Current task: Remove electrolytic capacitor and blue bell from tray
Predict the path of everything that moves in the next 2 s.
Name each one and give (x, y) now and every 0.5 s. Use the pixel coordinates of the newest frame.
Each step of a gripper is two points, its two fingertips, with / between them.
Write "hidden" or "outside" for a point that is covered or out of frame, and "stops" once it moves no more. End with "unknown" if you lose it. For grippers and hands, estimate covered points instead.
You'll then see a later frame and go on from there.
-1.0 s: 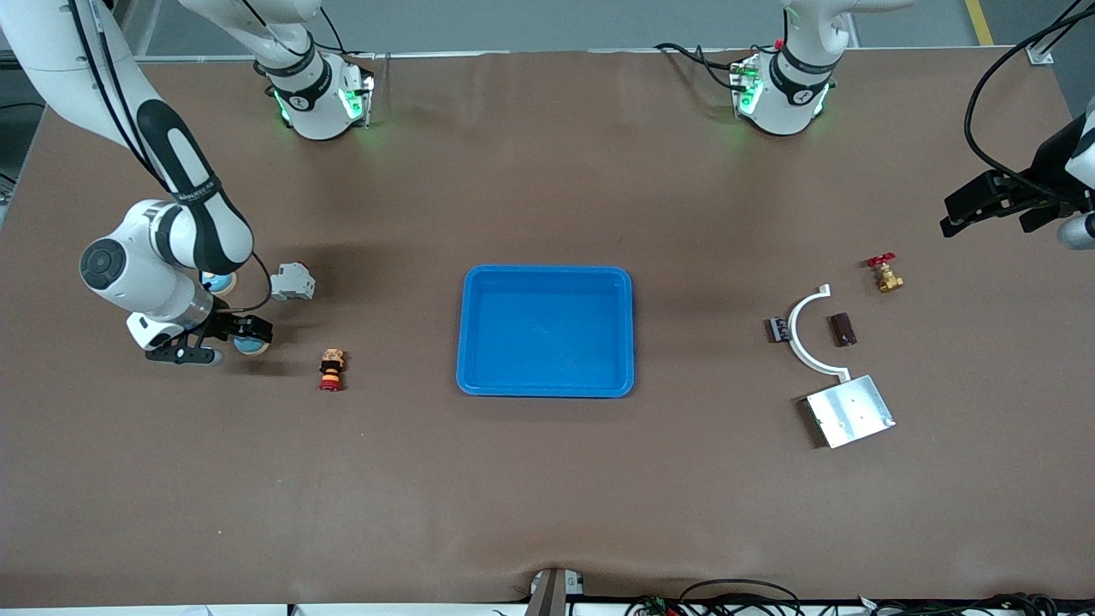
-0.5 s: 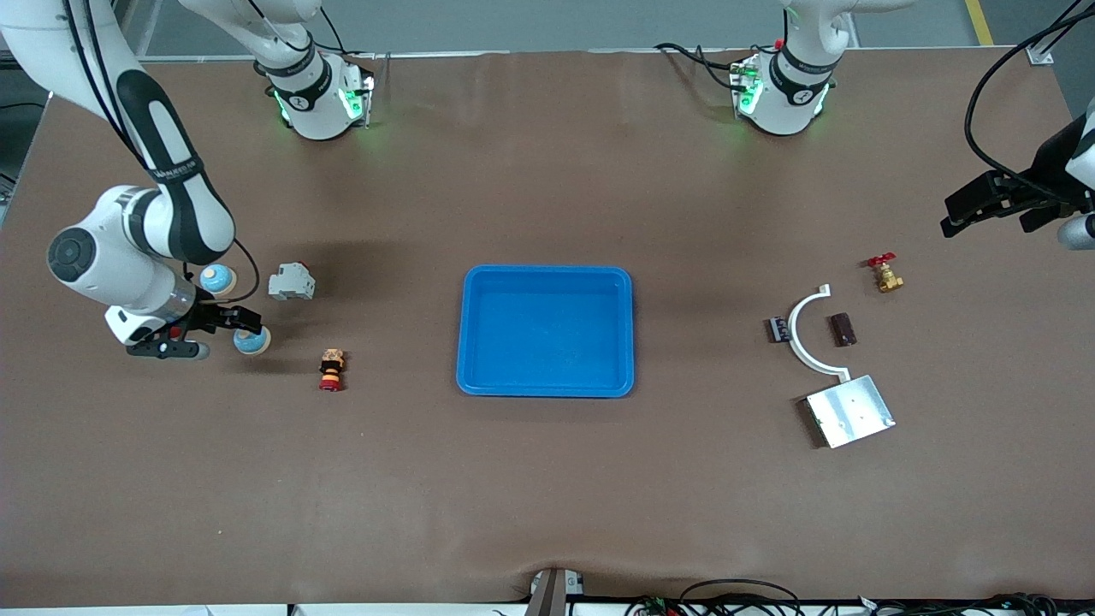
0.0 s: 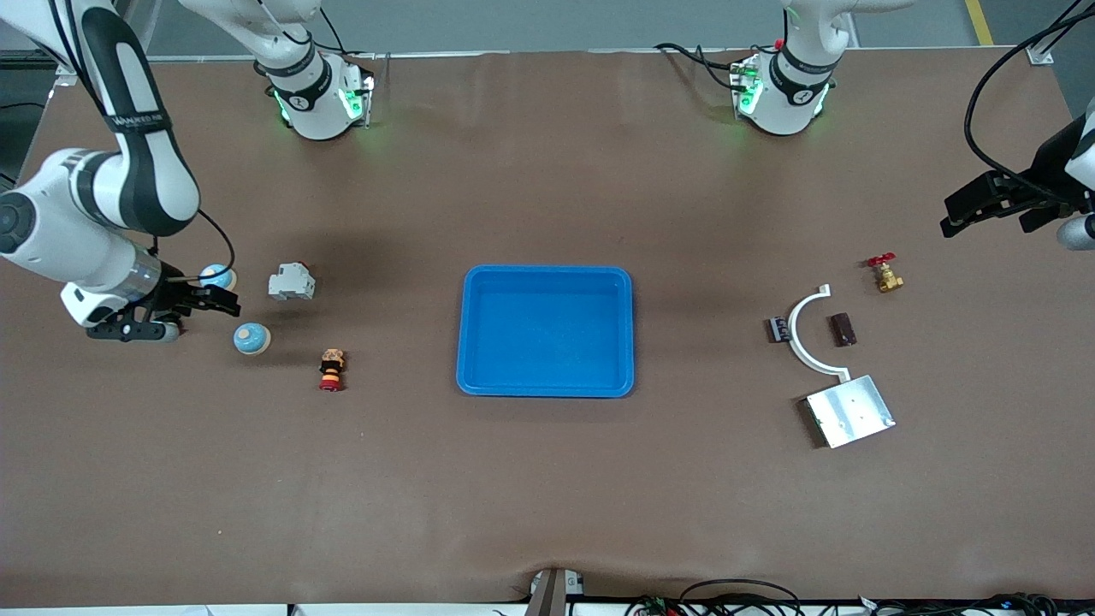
robot's right gripper: (191, 311)/(236, 312) (160, 296)/(208, 297) (118, 292)/(172, 292) (67, 298)/(130, 298) (55, 281)/(119, 284)

